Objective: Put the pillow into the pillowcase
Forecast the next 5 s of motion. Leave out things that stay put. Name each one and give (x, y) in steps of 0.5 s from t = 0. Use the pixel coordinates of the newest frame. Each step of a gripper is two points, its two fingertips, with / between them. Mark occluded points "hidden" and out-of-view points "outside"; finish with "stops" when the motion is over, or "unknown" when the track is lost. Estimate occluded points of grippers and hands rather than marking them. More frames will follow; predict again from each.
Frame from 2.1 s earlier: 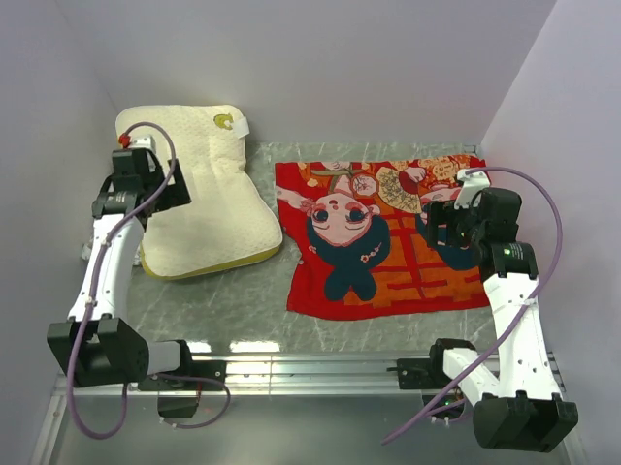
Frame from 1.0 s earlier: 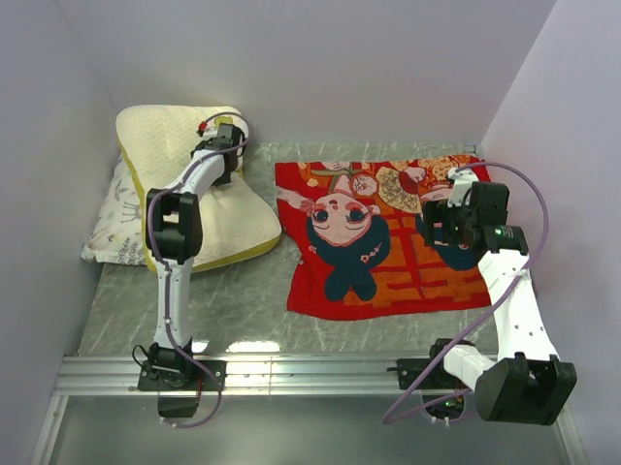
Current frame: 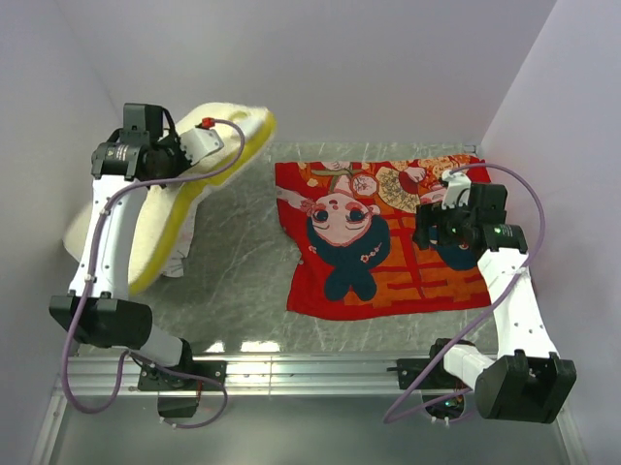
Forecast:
cream pillow with yellow edge: (163, 194) (163, 202) (168, 235) (169, 242) stops
red cartoon-print pillowcase: (398, 237) (398, 237) (398, 237) (399, 237) (409, 239) (415, 240) stops
robot's left gripper: (170, 168)/(171, 169) (171, 224)/(171, 224) (161, 220)/(181, 243) (156, 204)/(182, 222) (155, 205)/(182, 221) (159, 207)/(185, 221) (162, 207)/(189, 218) stops
robot's right gripper: (414, 237)/(444, 231) (408, 239)/(437, 233) (344, 279)/(361, 261) (344, 310)/(353, 294) (413, 305)/(416, 300) (356, 256)/(362, 248) (321, 269)/(327, 262) (310, 270)/(316, 264) (315, 261)/(321, 254) (315, 258)/(321, 251) (322, 257)/(322, 257)

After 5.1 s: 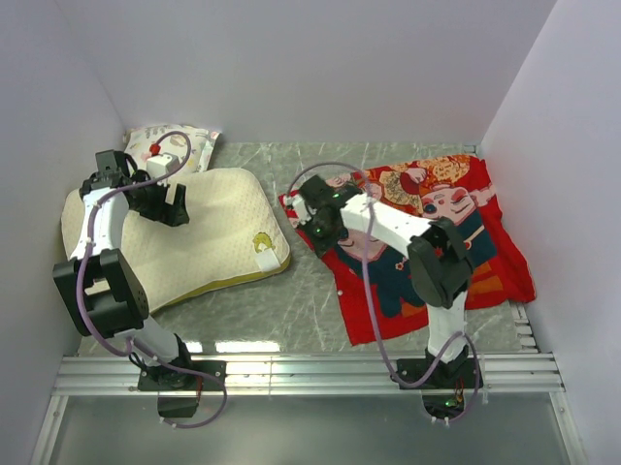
robot's left gripper: (164, 210)/(190, 220) (175, 209)/(197, 219) (302, 228)/(312, 232) (339, 244)/(345, 242) (345, 245)/(348, 243) (351, 239)/(351, 239) (313, 249)/(313, 249) (325, 250)/(329, 250) (346, 247)/(351, 245) (353, 244)/(354, 244) (350, 254)/(350, 254)
robot's right gripper: (321, 255)/(321, 255) (363, 249)/(364, 249) (365, 251)/(370, 253) (357, 251)/(357, 251) (355, 249)/(355, 249) (354, 250)/(354, 250) (372, 250)/(372, 250) (368, 253)/(368, 253) (354, 254)/(354, 254) (353, 254)/(354, 254) (348, 253)/(357, 258)

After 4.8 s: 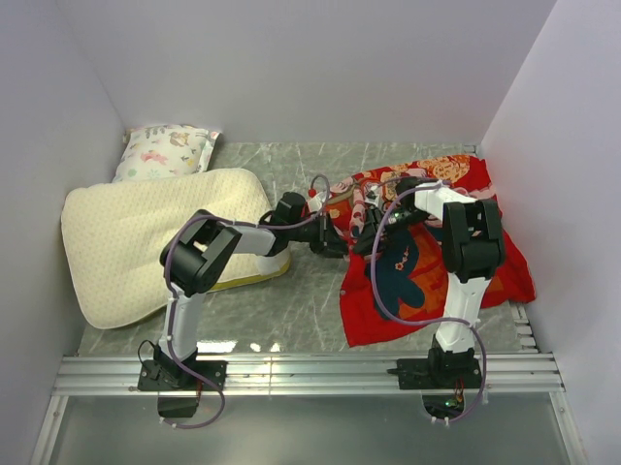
cream pillow with yellow edge: (169, 242) (169, 242) (169, 242) (164, 242) (163, 242) (166, 243) (168, 243) (170, 242) (182, 261) (229, 287) (243, 280)
robot's left gripper: (351, 252)/(351, 252) (352, 252)/(352, 252) (334, 257)/(334, 257) (282, 263)/(282, 263) (278, 263)/(285, 266) (228, 199)/(247, 220) (215, 229)/(228, 254) (216, 233)/(216, 233) (222, 268)/(222, 268) (264, 305)/(264, 305) (293, 278)/(292, 278)
robot's right gripper: (353, 252)/(356, 255) (342, 254)/(356, 257) (362, 252)/(364, 252) (401, 237)/(403, 237) (392, 212)/(394, 212) (366, 243)/(368, 243) (365, 243)/(367, 243) (365, 247)/(367, 247) (357, 231)/(358, 232) (355, 218)/(356, 218) (354, 246)/(355, 246)

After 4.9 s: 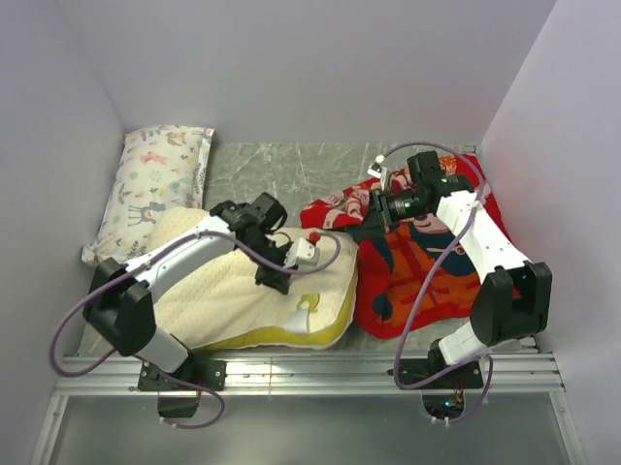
cream pillow with yellow edge: (241, 283) (250, 271) (257, 260) (262, 259) (262, 259) (262, 259) (262, 259) (262, 258) (262, 253) stops
red cartoon-print pillowcase: (417, 246) (417, 244) (417, 234) (419, 232) (416, 231) (398, 214) (389, 205) stops
robot's left gripper: (288, 291)/(288, 292) (303, 249)/(303, 249) (297, 234)/(304, 240) (282, 216)/(293, 231) (263, 227)/(273, 239) (252, 237)/(262, 246) (283, 221)/(295, 244) (337, 248)/(347, 281) (342, 252)/(345, 259) (331, 242)/(332, 243) (331, 234)/(332, 234)
robot's right gripper: (353, 238)/(354, 238) (356, 245)/(357, 245) (347, 235)/(360, 232) (409, 261)/(432, 261) (451, 272)/(464, 270) (424, 193)/(435, 188) (431, 185)/(453, 177) (404, 237)/(424, 239) (402, 234)/(420, 240) (378, 236)/(393, 241) (356, 235)/(370, 243)

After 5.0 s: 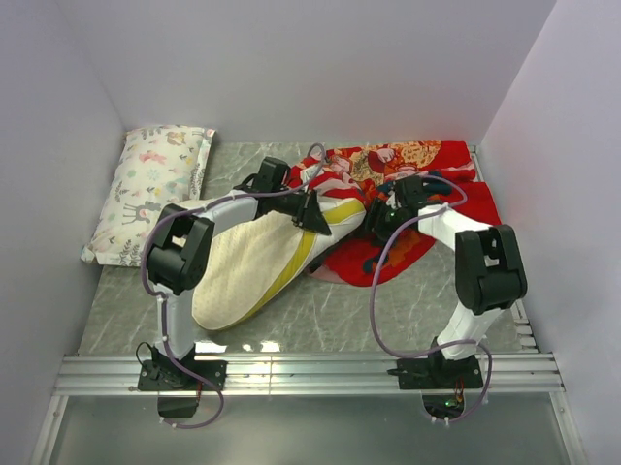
cream pillow with yellow edge: (259, 249) (259, 249) (258, 245) (250, 259) (252, 266) (272, 263) (267, 258) stops
red cartoon-print pillowcase: (390, 206) (390, 205) (395, 202) (399, 214) (400, 223) (407, 228) (406, 225) stops
robot's left gripper: (331, 233)/(332, 233) (326, 234)/(327, 235) (330, 237)/(331, 238) (316, 249)/(327, 256) (299, 254)/(308, 257) (338, 259)/(340, 258) (314, 255)/(316, 254) (301, 259)/(309, 256) (331, 249)/(334, 249) (355, 252)/(356, 250) (336, 254)/(342, 249)
robot's right gripper: (354, 235)/(369, 244) (365, 241)/(365, 241) (366, 234)/(366, 234) (336, 248)/(336, 248) (325, 271)/(325, 271) (326, 268)/(326, 268) (333, 274)/(342, 266) (346, 240)/(369, 227) (353, 241)/(353, 241) (335, 226)/(335, 226) (314, 226)/(314, 226)

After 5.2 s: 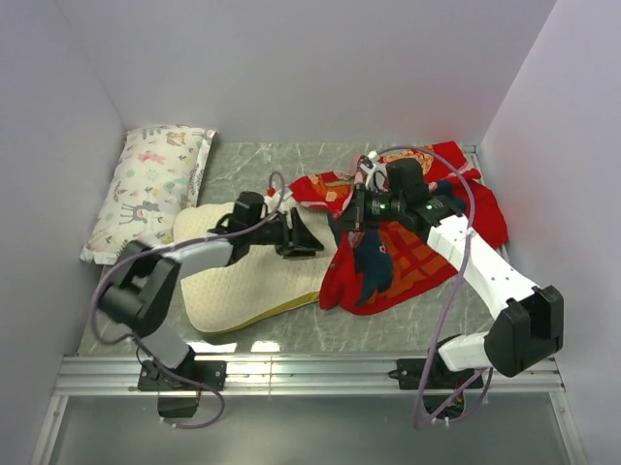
cream pillow with yellow edge: (265, 259) (267, 259) (268, 260) (274, 259) (277, 255) (277, 257) (288, 268) (299, 279) stops
red cartoon-print pillowcase: (403, 225) (395, 229) (384, 233) (381, 233) (382, 222) (382, 222) (392, 236) (403, 251) stops
robot's left gripper: (314, 253)/(323, 248) (266, 234)/(277, 229) (240, 231)/(260, 240) (269, 288)/(272, 321) (297, 284)/(298, 297) (243, 204)/(259, 216) (260, 227)/(268, 232) (261, 217)/(273, 228) (250, 224)/(267, 236) (252, 231)/(267, 242) (275, 232)/(275, 232)
robot's right gripper: (331, 228)/(331, 228) (288, 253)/(288, 253) (293, 234)/(309, 231) (365, 284)/(383, 271) (366, 256)/(386, 244) (314, 175)/(332, 164) (336, 261)/(347, 254) (324, 176)/(343, 168) (311, 210)/(327, 202) (307, 207)/(317, 202) (285, 213)/(285, 213)

